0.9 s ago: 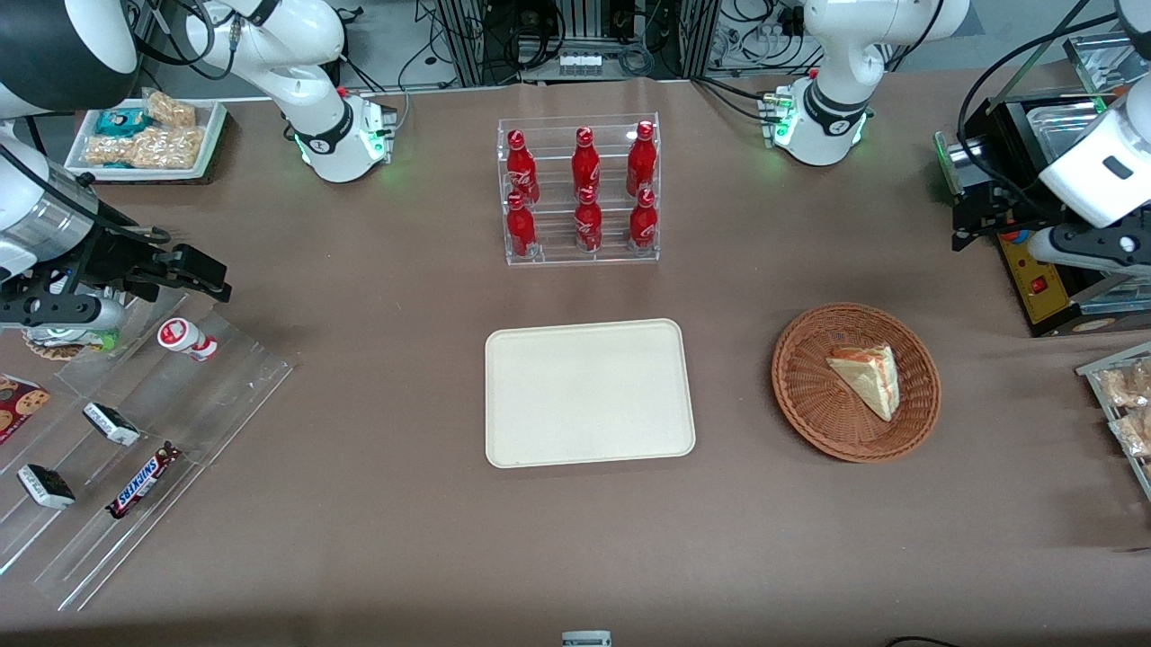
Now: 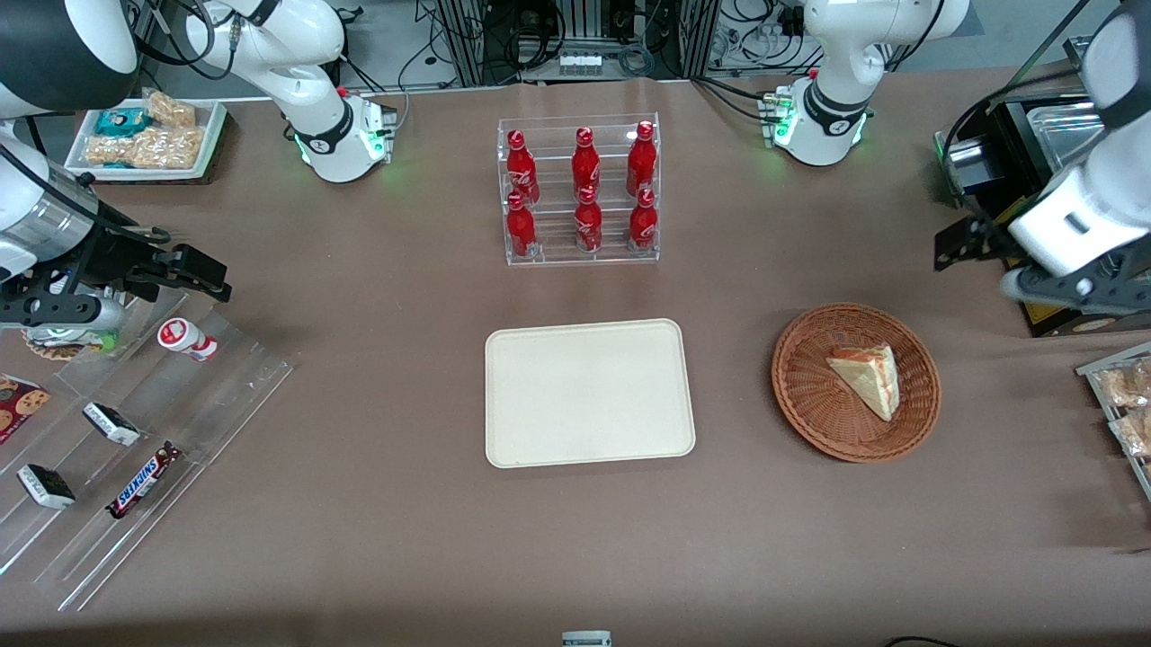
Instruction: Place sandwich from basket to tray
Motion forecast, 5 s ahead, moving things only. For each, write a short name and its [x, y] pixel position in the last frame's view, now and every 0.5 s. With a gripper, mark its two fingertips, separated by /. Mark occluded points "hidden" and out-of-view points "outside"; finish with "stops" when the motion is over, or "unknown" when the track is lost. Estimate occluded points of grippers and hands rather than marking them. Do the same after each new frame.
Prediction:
triangular sandwich: [869, 377] [869, 377] [869, 377] [864, 377] [781, 393] [648, 400] [592, 398] stops
gripper: [938, 266]/[1008, 275] [886, 332]/[940, 326] [869, 377]/[899, 343] [862, 375]/[874, 358] [800, 381]/[806, 376] [626, 376]/[634, 374] [591, 378]/[598, 377] [580, 380]/[615, 372] [685, 372]/[741, 345] [853, 361]/[915, 342] [936, 283]/[1010, 287]

